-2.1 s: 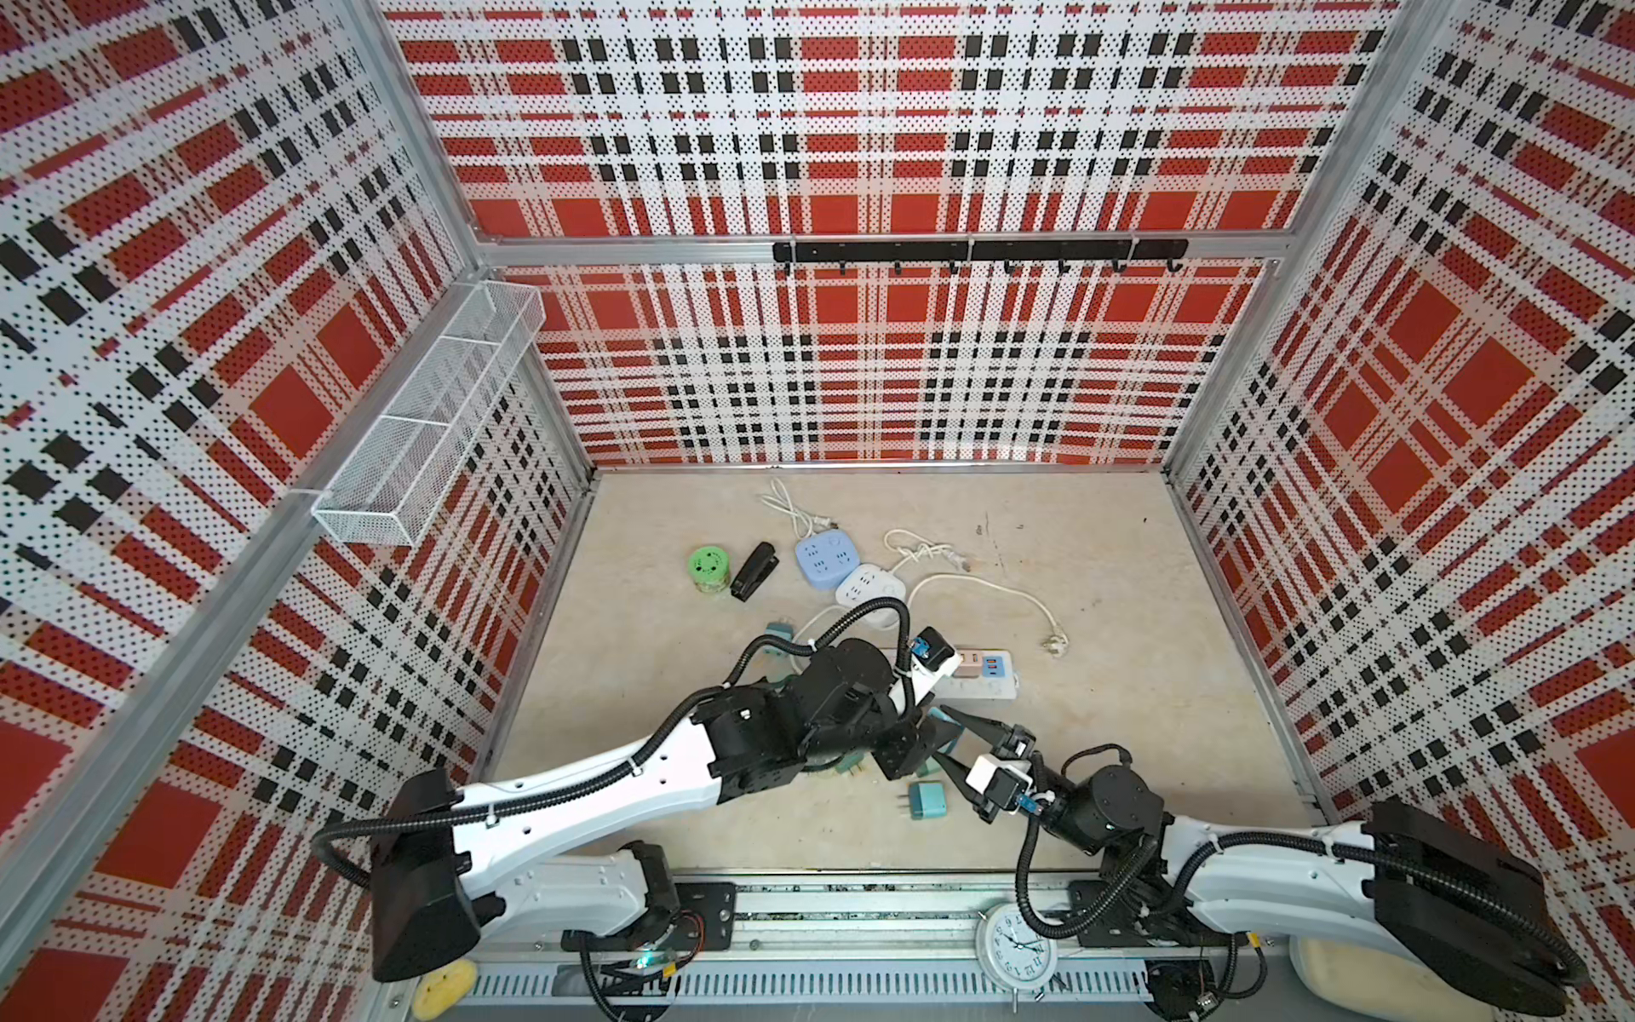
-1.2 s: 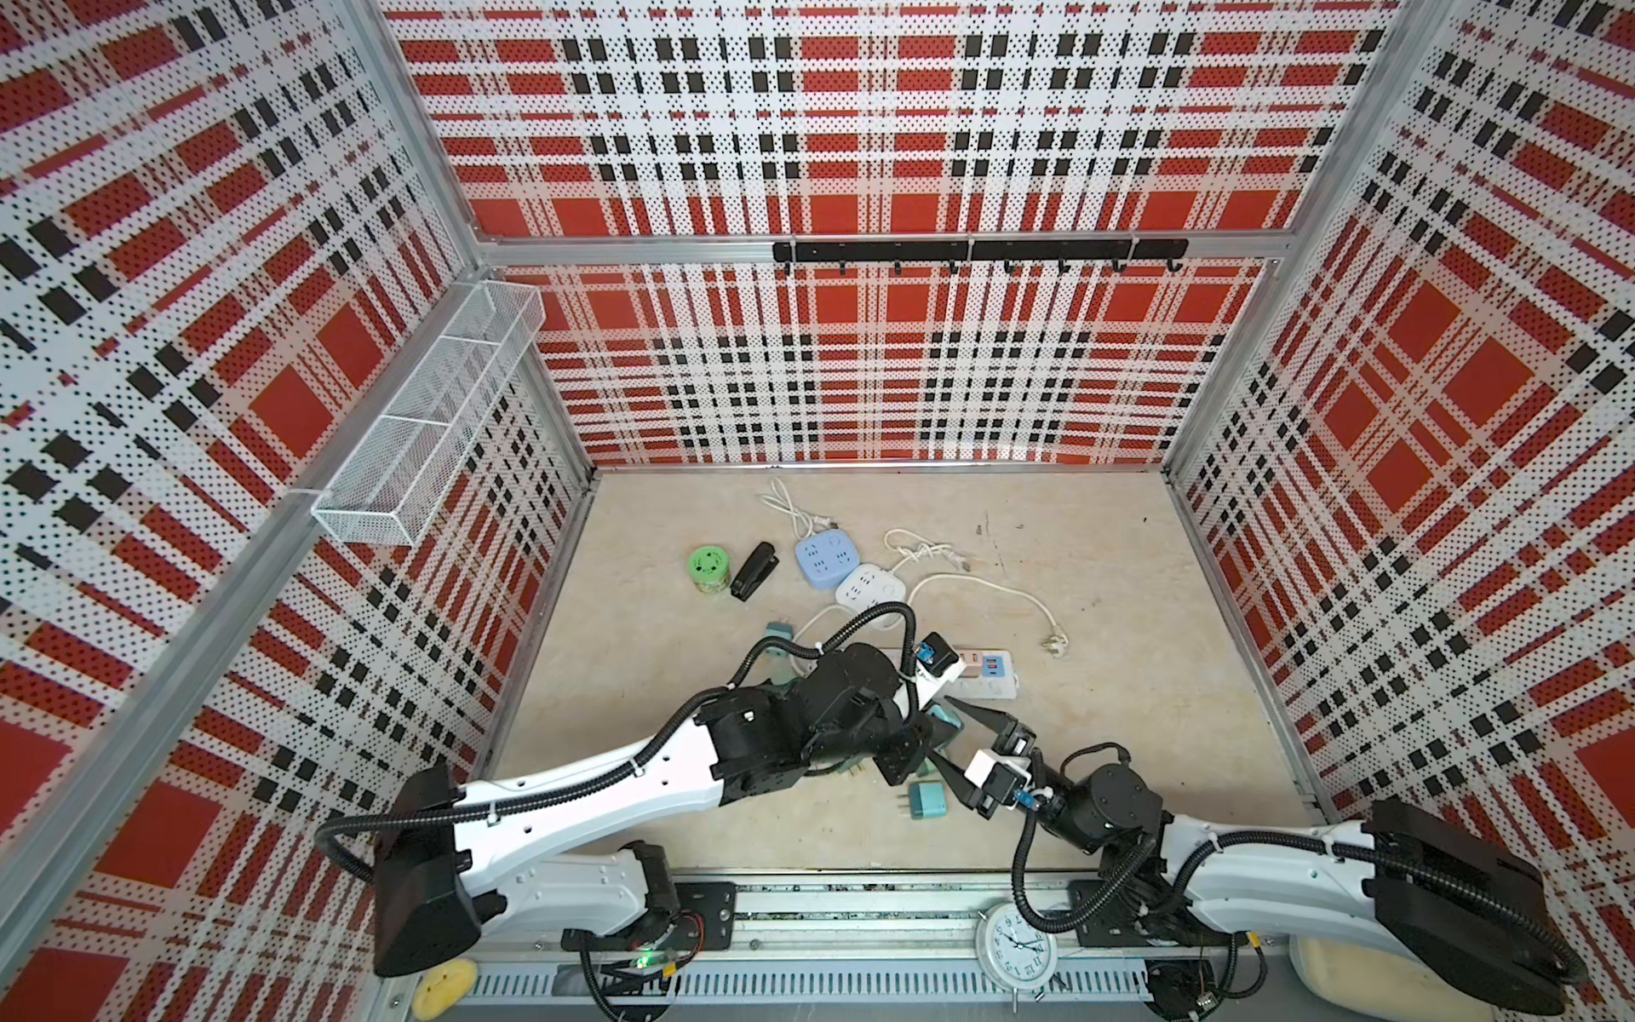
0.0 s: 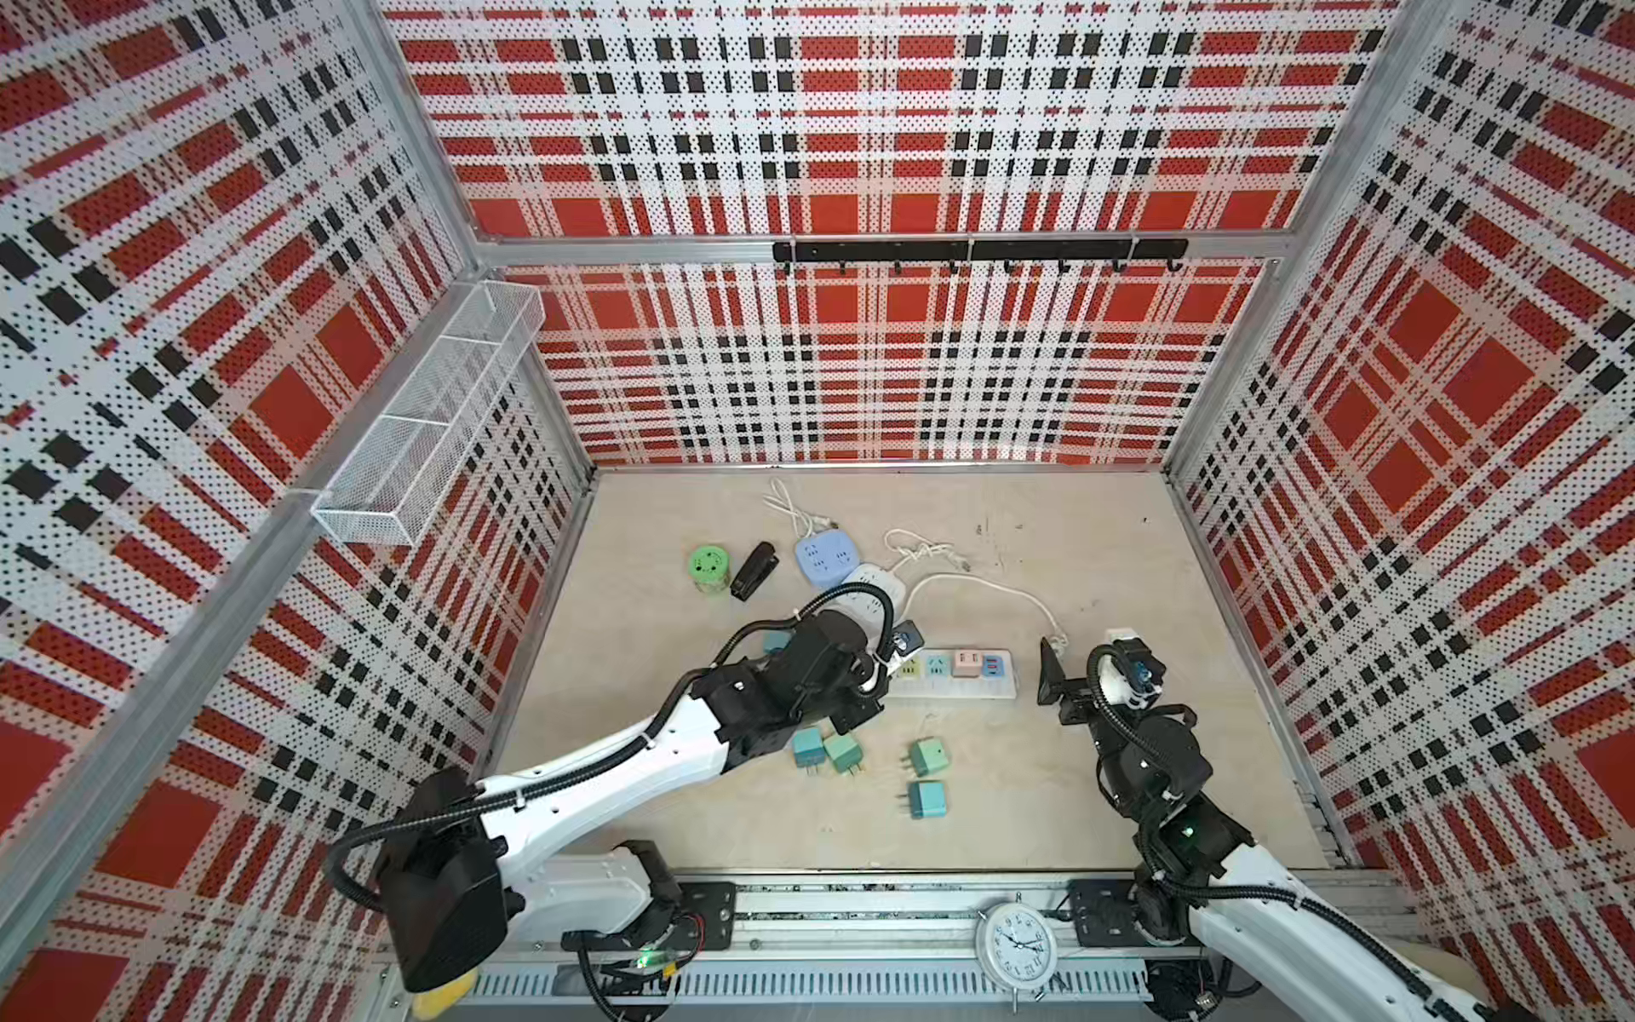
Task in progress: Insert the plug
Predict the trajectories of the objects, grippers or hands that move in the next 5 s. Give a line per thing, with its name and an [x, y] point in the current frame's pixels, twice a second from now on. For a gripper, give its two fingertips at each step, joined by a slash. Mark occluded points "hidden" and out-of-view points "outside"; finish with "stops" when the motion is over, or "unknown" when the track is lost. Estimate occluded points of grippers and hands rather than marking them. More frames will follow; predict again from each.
robot's left gripper: [878, 660]/[887, 678] [893, 663]/[899, 681] [915, 661]/[918, 679] [936, 651]/[938, 669] [943, 653]/[944, 670] [947, 657]/[947, 674] [946, 657]/[946, 674] [948, 658]/[948, 675] [946, 657]/[947, 673] [941, 638]/[941, 697] [912, 578]/[931, 650]

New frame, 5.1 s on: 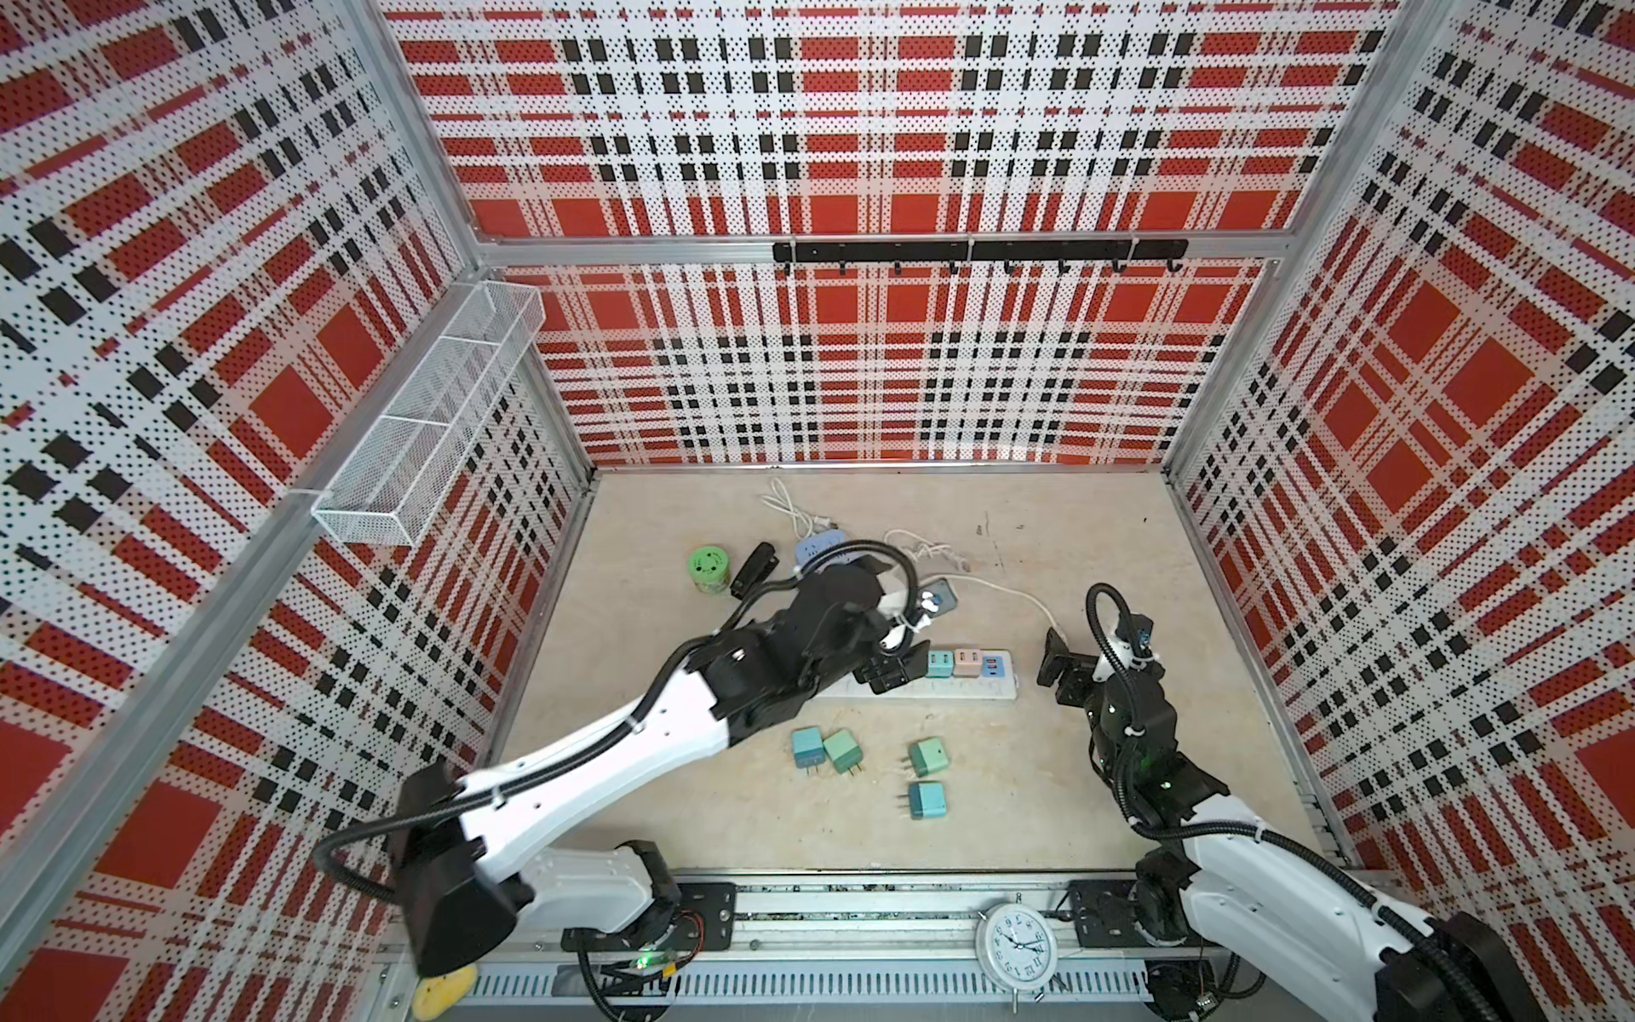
teal plug adapter: [927, 800] [927, 800] [927, 800] hidden hidden [932, 795] [932, 795] [932, 796] [933, 797] [969, 733] [1005, 669]
robot's left gripper: [887, 570]/[922, 639] [794, 608]/[858, 642] [748, 603]/[818, 610] [745, 603]/[815, 609] [747, 604]/[817, 610] [753, 605]/[822, 613] [755, 606]/[824, 615] [758, 607]/[827, 617] [760, 608]/[829, 618] [795, 608]/[857, 631] [825, 613]/[877, 641]
robot's right gripper: [1053, 631]/[1118, 641] [1032, 664]/[1081, 671] [928, 740]/[982, 726] [894, 765]/[952, 749] [900, 786]/[959, 768] [922, 808]/[982, 789] [918, 808]/[968, 792] [919, 800]/[955, 791] [928, 797]/[953, 790] [963, 741]/[991, 735] [1023, 640]/[1050, 636]

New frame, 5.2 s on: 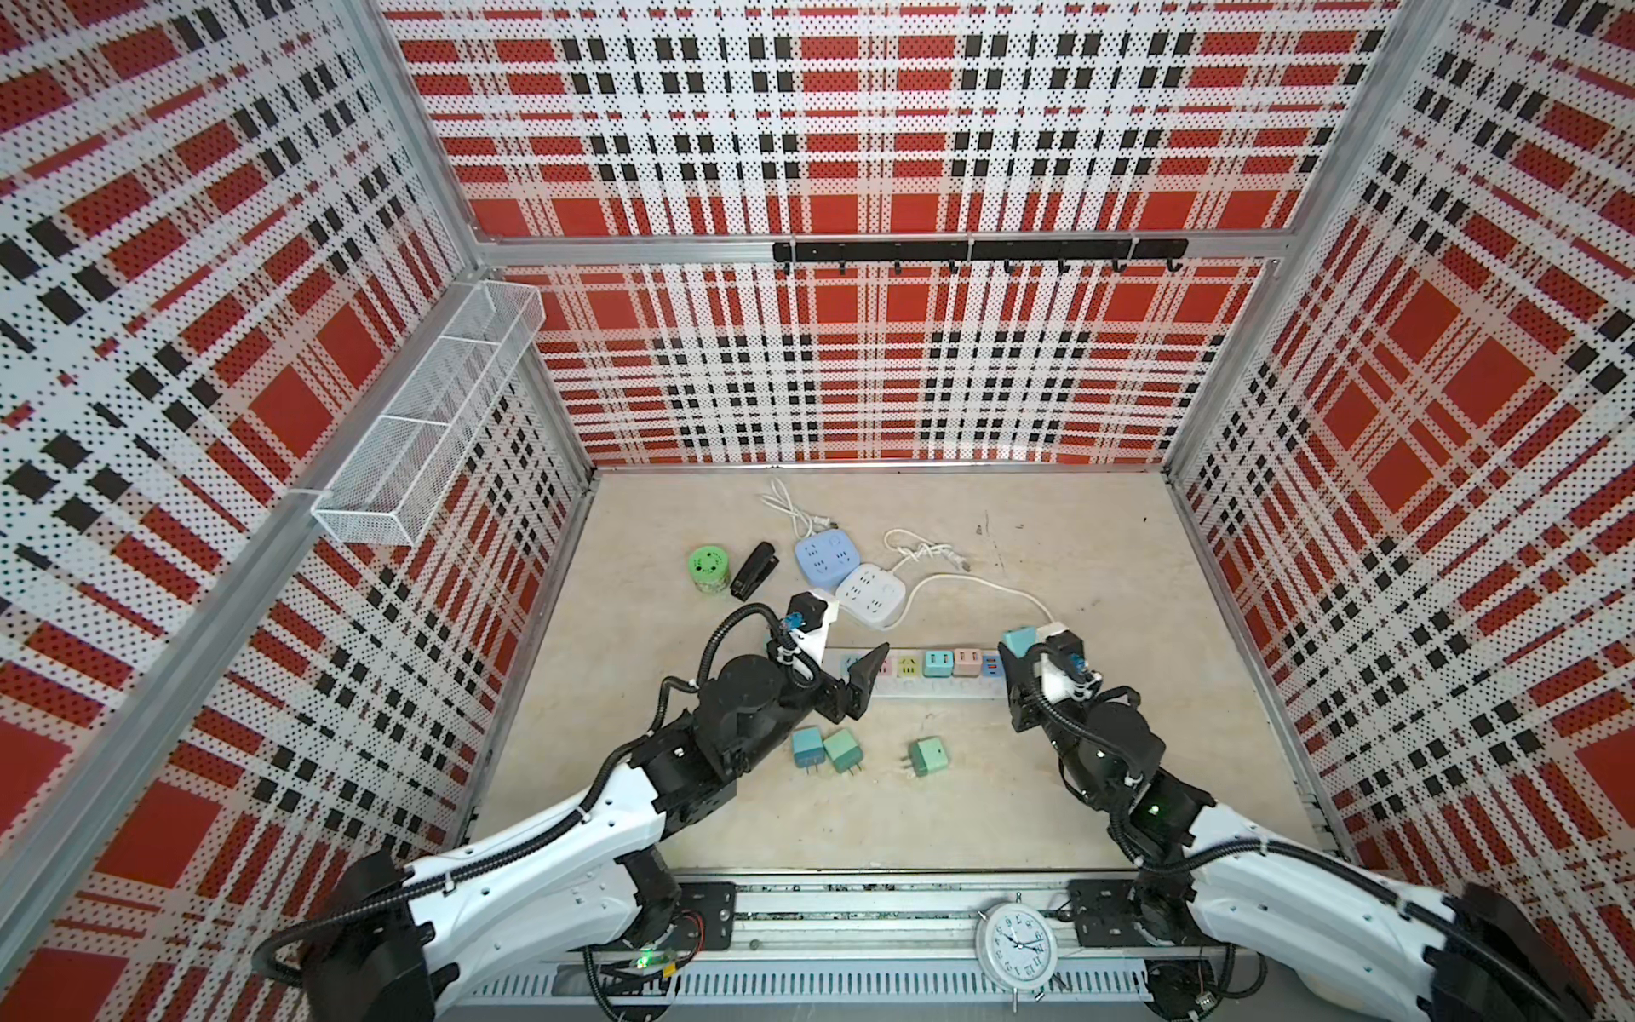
teal plug adapter: [1019, 644] [1011, 669] [1005, 691] [989, 698] [989, 700] [987, 704] [976, 766] [977, 848] [978, 881] [978, 881] hidden
robot's left gripper: [836, 617]/[886, 646] [896, 637]/[935, 677] [942, 667]/[972, 713] [970, 679]/[996, 721] [983, 691]/[1005, 723] [985, 695]/[1001, 715] [991, 698]/[996, 704] [904, 642]/[922, 656] [866, 628]/[905, 652] [840, 614]/[883, 638] [841, 614]/[884, 639]
robot's right gripper: [1000, 646]/[1026, 636] [988, 675]/[1011, 658] [983, 703]/[1002, 681] [972, 715]/[988, 691] [970, 720]/[987, 695] [966, 722]/[984, 697] [959, 732]/[1002, 676] [968, 719]/[1019, 667] [946, 749]/[986, 729] [949, 849]/[996, 822] [953, 876]/[1001, 850]

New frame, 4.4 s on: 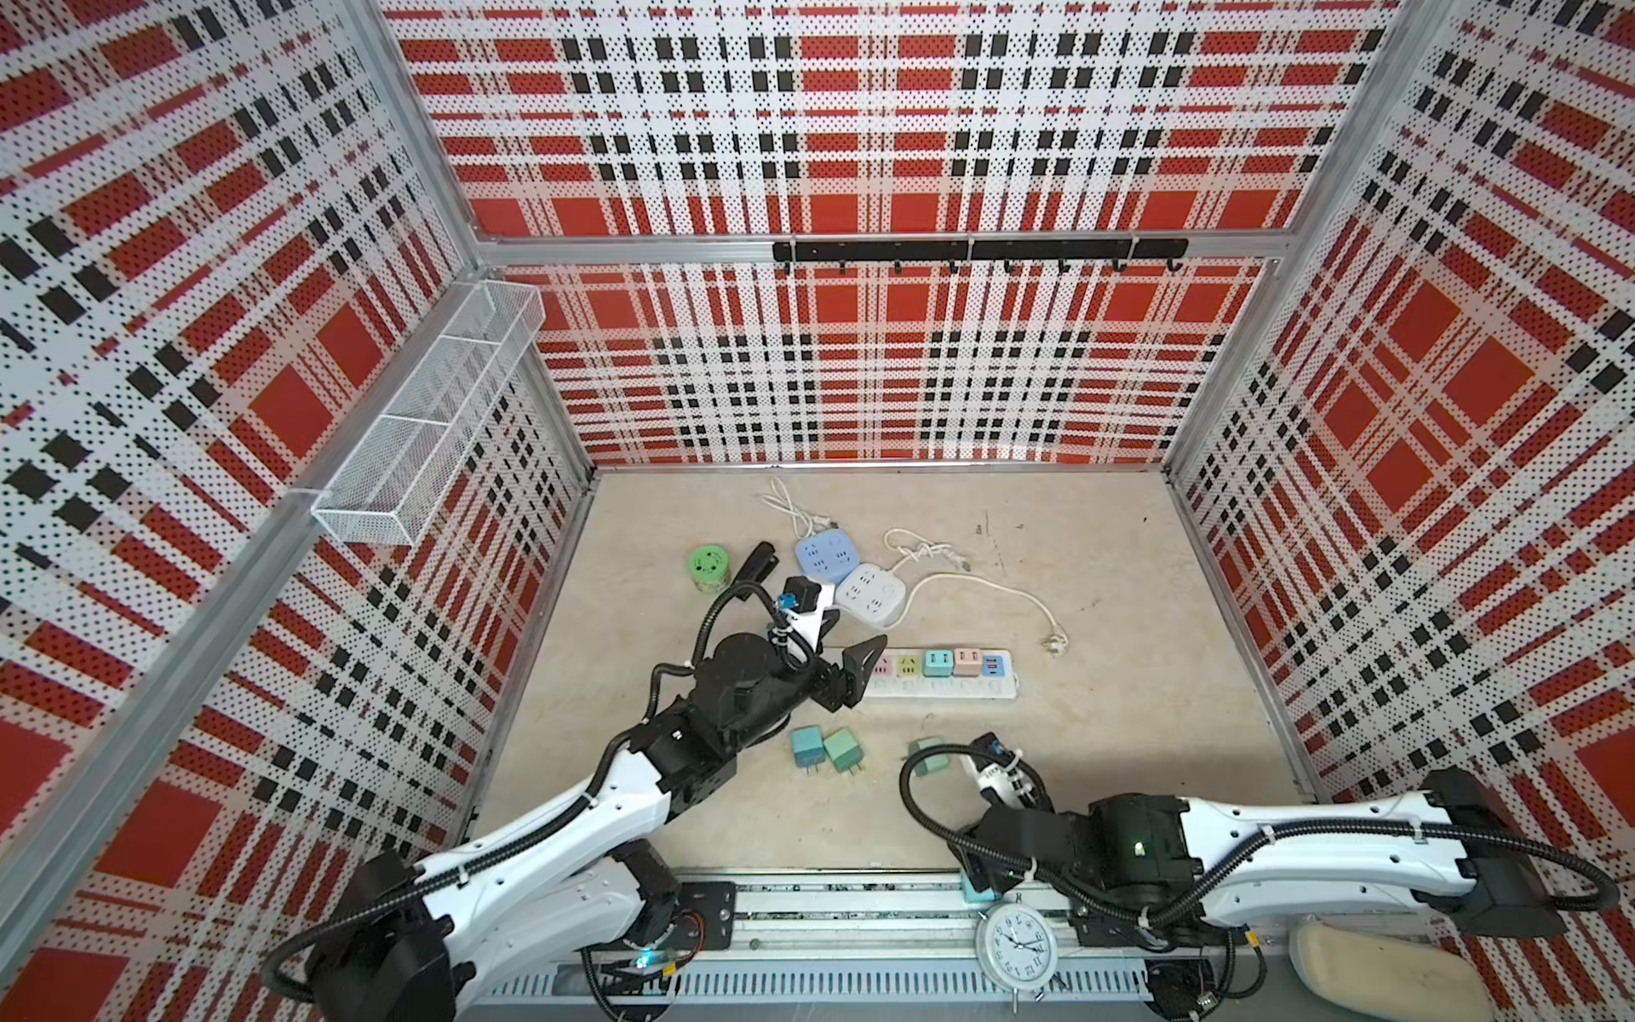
teal plug adapter: [978, 881] hidden hidden hidden hidden hidden hidden hidden hidden [972, 681] [985, 670]
robot's left gripper: [841, 614]/[884, 639] [842, 614]/[885, 640] [840, 613]/[884, 639] [839, 612]/[883, 638] [838, 611]/[882, 637] [838, 610]/[881, 636] [838, 611]/[882, 637] [835, 609]/[880, 635] [835, 609]/[880, 634] [835, 612]/[878, 639] [877, 636]/[913, 670]
robot's right gripper: [949, 838]/[994, 812] [954, 871]/[1002, 845] [964, 889]/[1008, 864] [947, 873]/[984, 854] [951, 790]/[997, 781] [933, 814]/[980, 799] [925, 826]/[979, 804] [927, 799]/[953, 788] [943, 788]/[967, 778] [957, 675]/[982, 663] [969, 693]/[991, 673]

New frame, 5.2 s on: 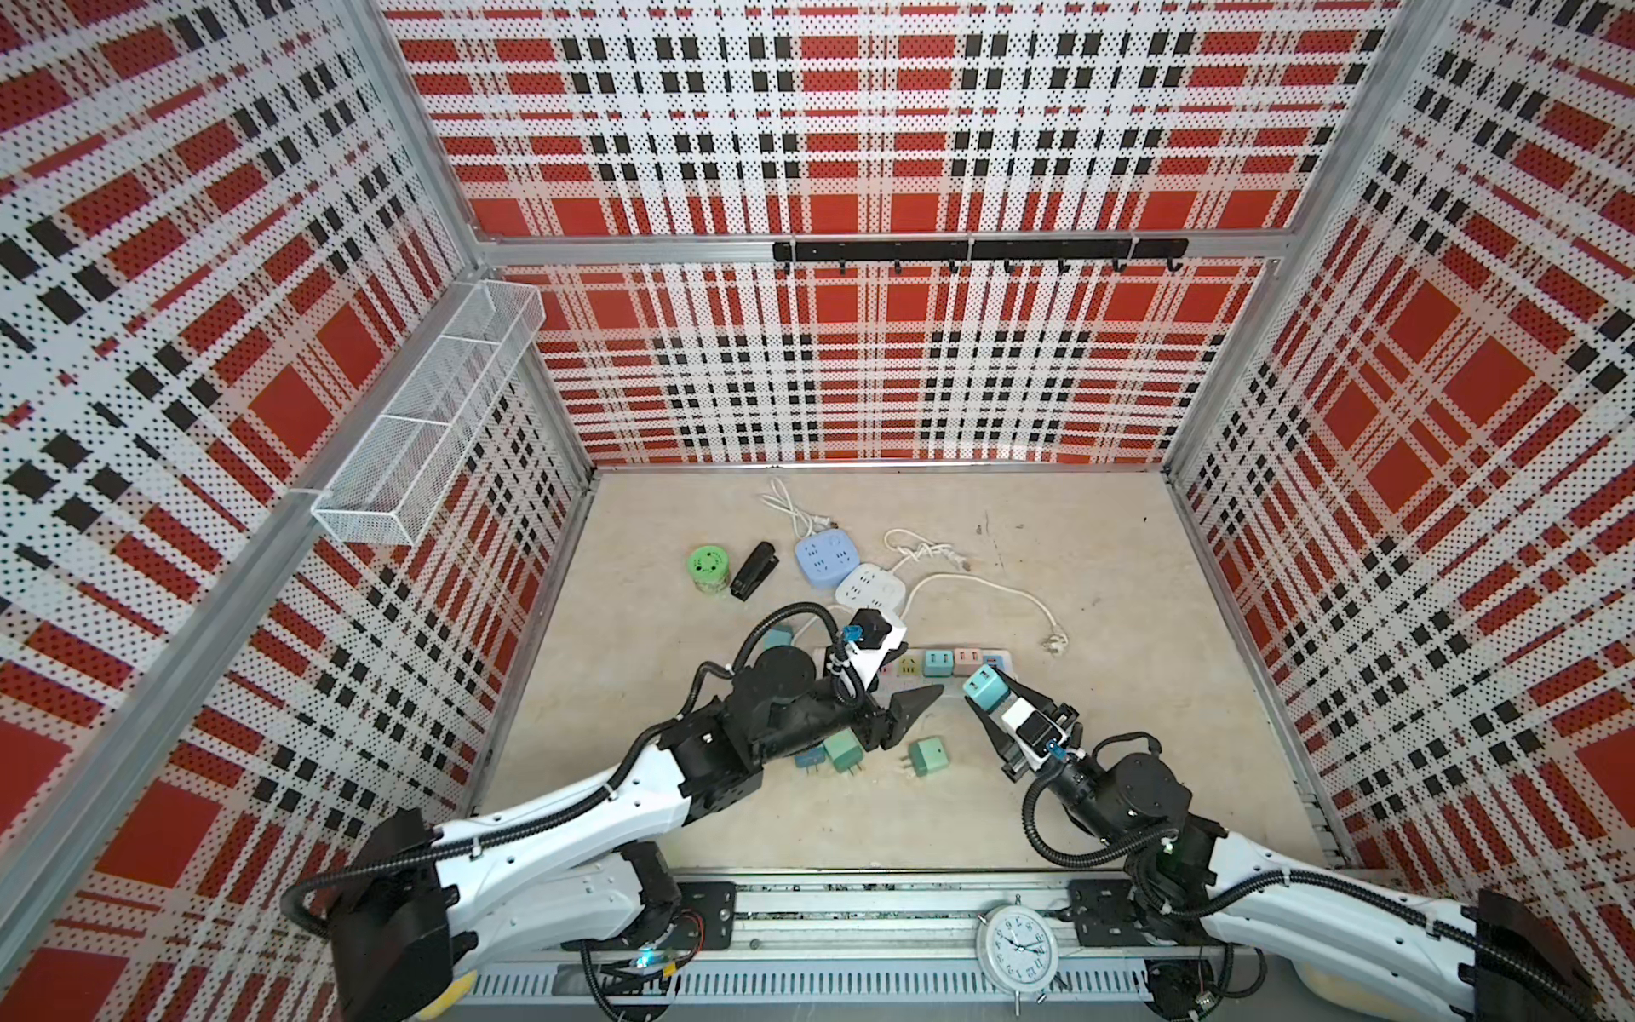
teal plug adapter: [986, 687] [978, 698] [978, 698] [981, 698] [886, 652] hidden hidden hidden hidden hidden hidden
robot's left gripper: [910, 649]/[941, 688] [949, 666]/[975, 704] [971, 685]/[990, 714] [979, 690]/[991, 706] [883, 644]/[897, 656] [851, 651]/[862, 666] [873, 641]/[880, 658] [901, 647]/[904, 664] [915, 653]/[916, 670] stops
robot's right gripper: [967, 696]/[989, 674] [957, 710]/[976, 684] [961, 711]/[979, 686] [960, 714]/[985, 681] [980, 685]/[1045, 645] [1061, 635]/[1129, 632] [1045, 645]/[1110, 640] stops

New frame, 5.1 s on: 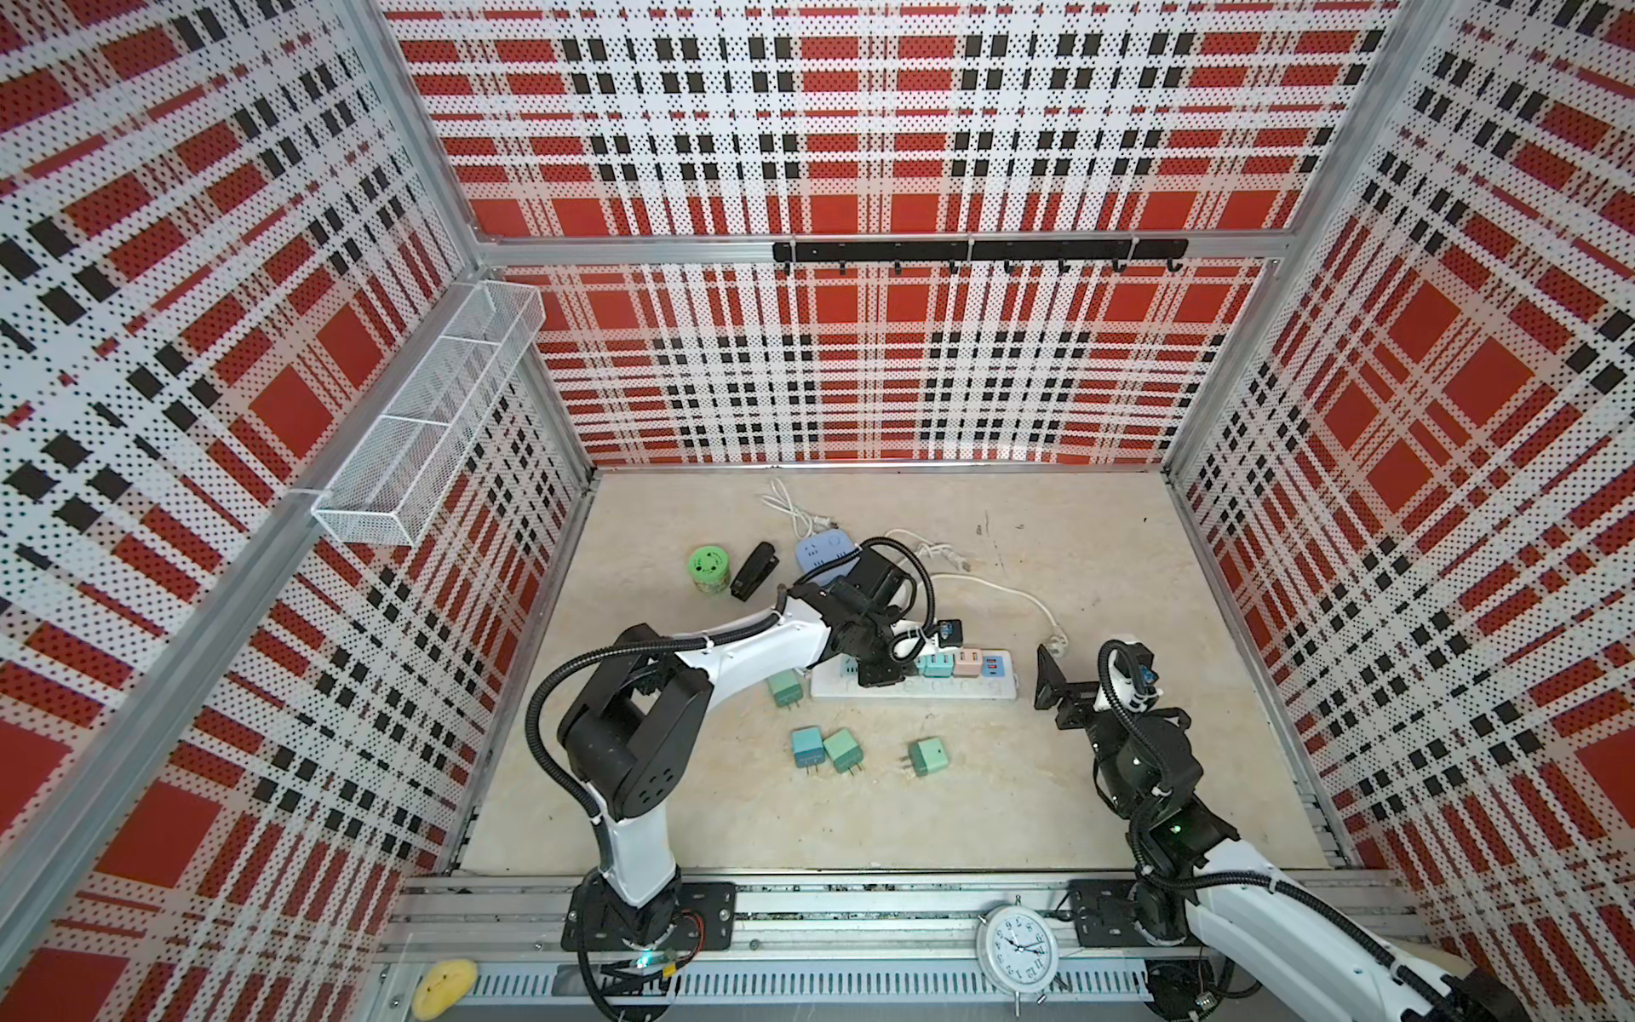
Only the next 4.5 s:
robot's left gripper: [914, 655]/[915, 671] [913, 653]/[914, 669] [912, 655]/[913, 671] [900, 619]/[910, 677] [765, 567]/[830, 589] [742, 617]/[805, 618] [730, 621]/[790, 615] [744, 622]/[804, 623] stops
robot's right gripper: [1043, 647]/[1108, 644] [1044, 647]/[1109, 644] [1044, 646]/[1109, 644] [1044, 647]/[1108, 645] [1051, 638]/[1116, 645] [975, 690]/[1021, 688] [941, 712]/[993, 713] [915, 715]/[972, 715] [909, 734]/[965, 733] [927, 755]/[984, 755]

